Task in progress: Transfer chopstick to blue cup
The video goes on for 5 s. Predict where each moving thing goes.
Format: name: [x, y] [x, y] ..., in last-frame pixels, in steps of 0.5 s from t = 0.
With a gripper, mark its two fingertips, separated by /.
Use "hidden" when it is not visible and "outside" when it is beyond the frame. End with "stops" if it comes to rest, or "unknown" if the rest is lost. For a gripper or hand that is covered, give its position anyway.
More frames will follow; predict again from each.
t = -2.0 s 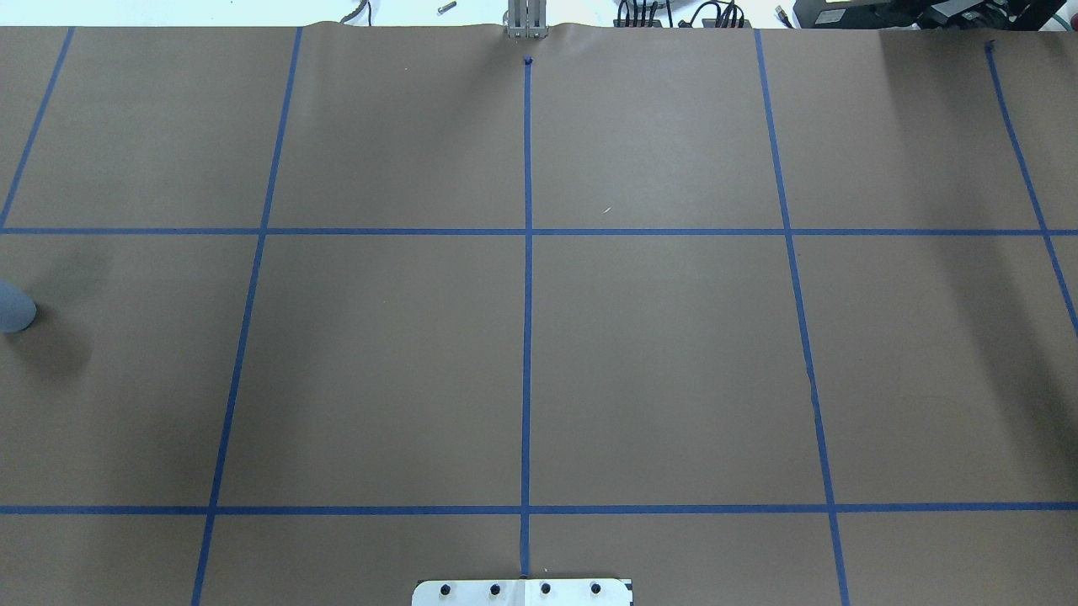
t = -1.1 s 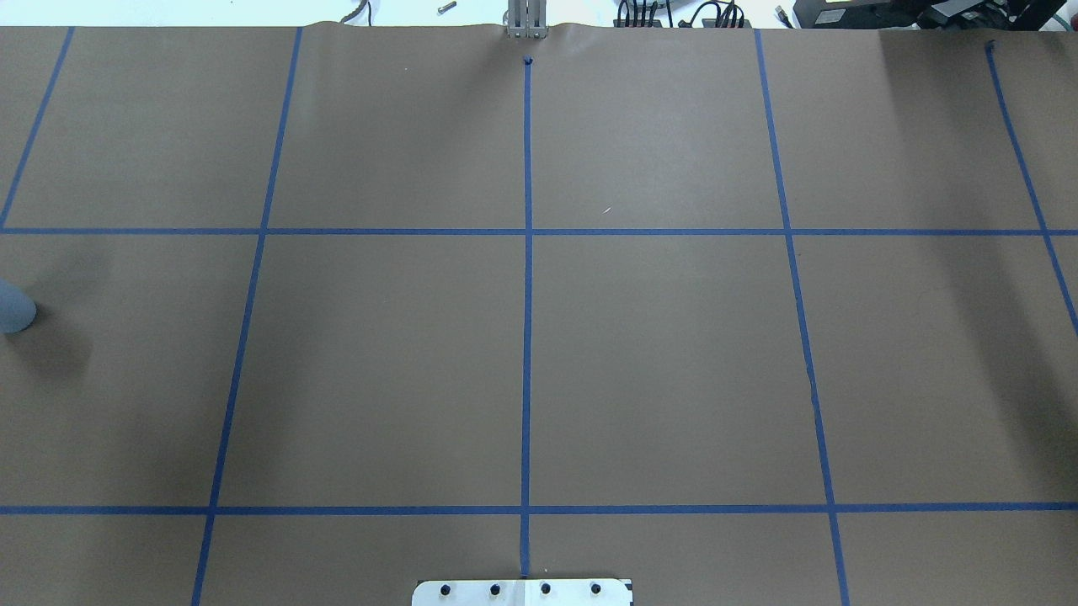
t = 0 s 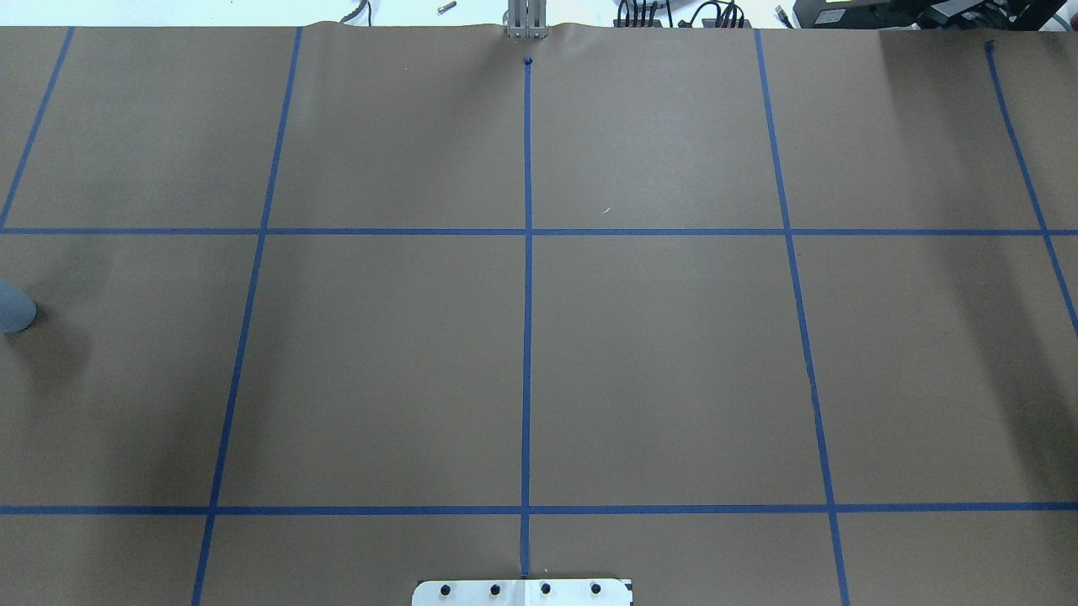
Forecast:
blue cup: [8, 306] [8, 306] [8, 306] [8, 306] [11, 304] [68, 267] [124, 229] [181, 192] [411, 212] [474, 240] [501, 274]
robot's left gripper: outside outside outside outside outside outside outside [144, 200]/[147, 200] [385, 223]/[388, 222] [446, 244]/[449, 243] [471, 280]/[474, 280]

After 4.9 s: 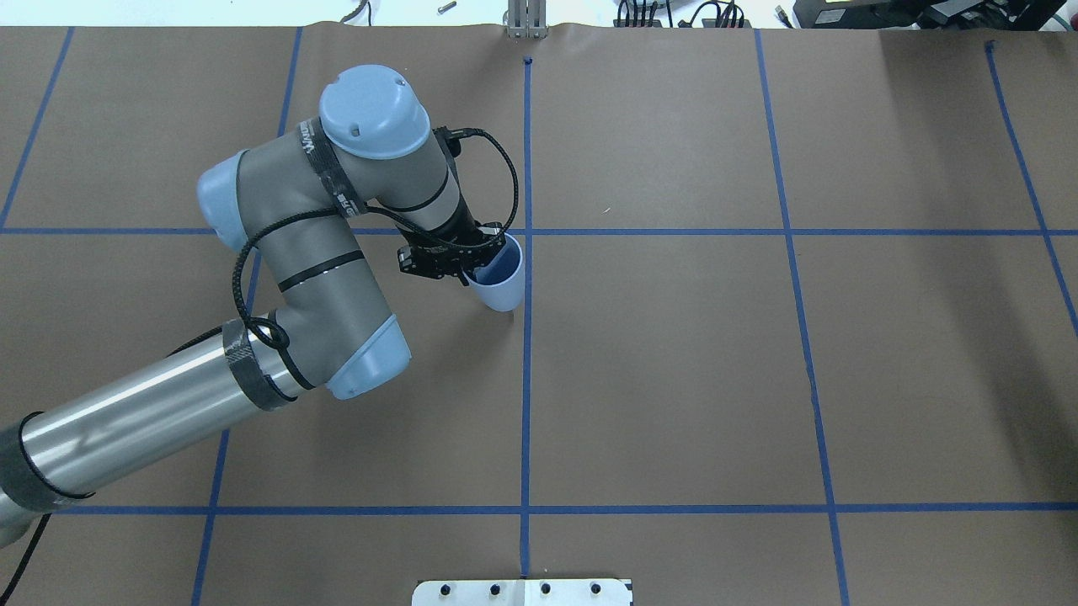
blue cup: [497, 273] [527, 280] stops
robot's left gripper: [467, 276]/[470, 275] [499, 287]/[502, 286] [498, 287]/[502, 286] [478, 288]/[529, 276] [410, 254]/[479, 236] [362, 233]/[432, 214] [359, 233]/[427, 214] stops

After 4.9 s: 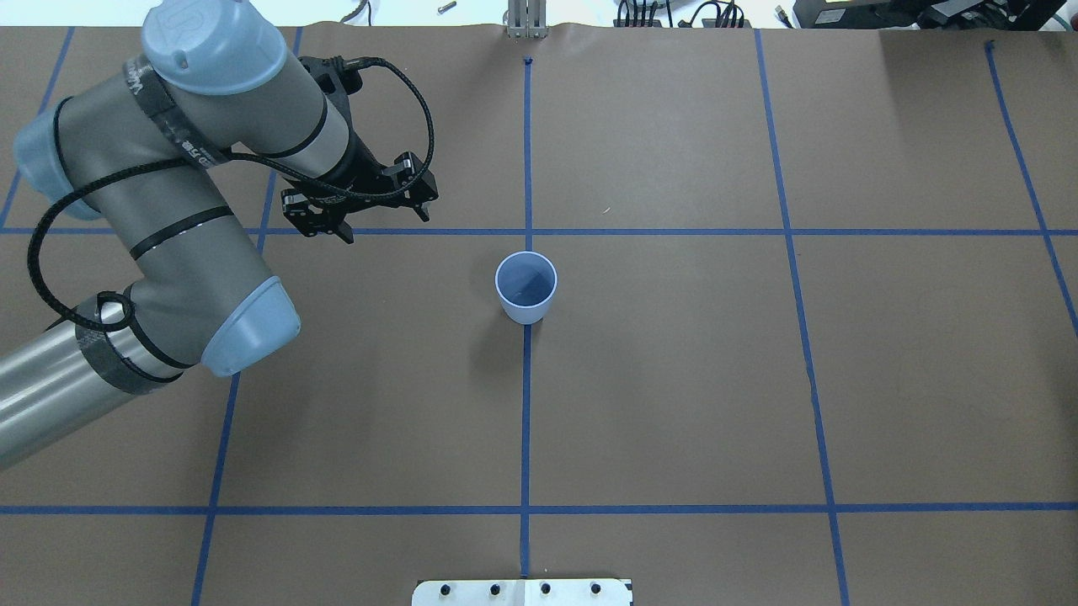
pink chopstick: hidden hidden hidden hidden [1041, 162] [821, 162] [598, 194] [558, 219] [532, 257] [525, 295] [521, 306]
robot's left gripper: [354, 235]/[422, 215] [355, 236]/[423, 216] [356, 238]/[424, 218] [355, 232]/[424, 212] [312, 199]/[382, 180] [200, 163]/[272, 156] [109, 137]/[182, 138] [99, 135]/[170, 137] stops
robot's right gripper: outside outside outside outside outside [854, 152]/[862, 158] [588, 187]/[596, 193] [527, 212]/[534, 218] [529, 240]/[536, 246] [506, 219]/[552, 255] [649, 139]/[716, 199]

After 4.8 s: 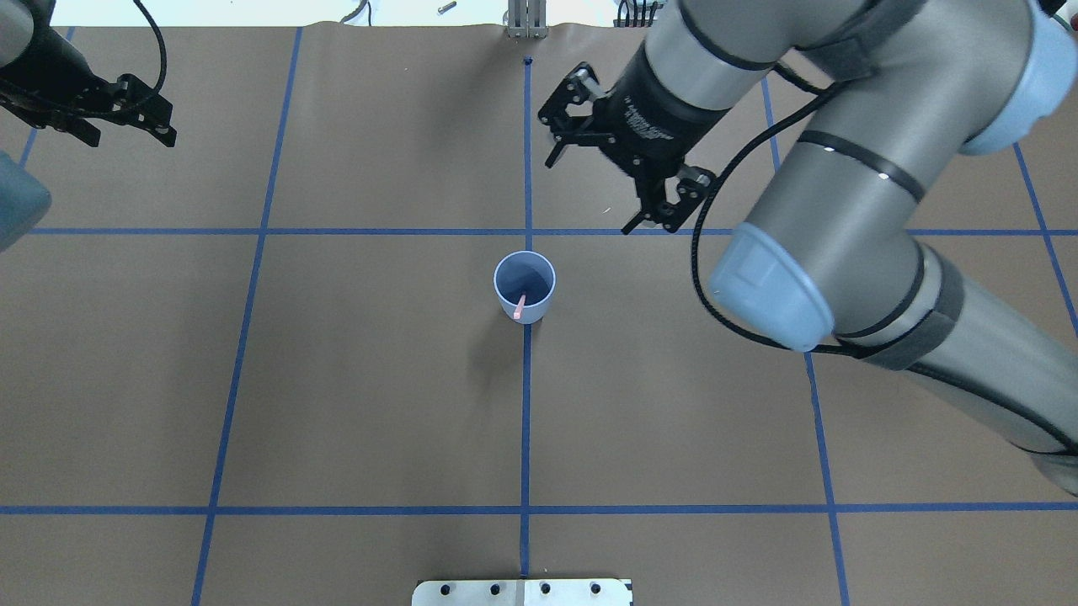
robot's left gripper: [99, 139]/[170, 140] [98, 138]/[169, 139] [86, 133]/[157, 136] [43, 132]/[114, 140] outside/[27, 147] outside outside outside outside stops
robot's right gripper: [559, 165]/[625, 223] [764, 142]/[832, 192] [994, 176]/[1068, 193] outside outside outside outside outside outside outside outside

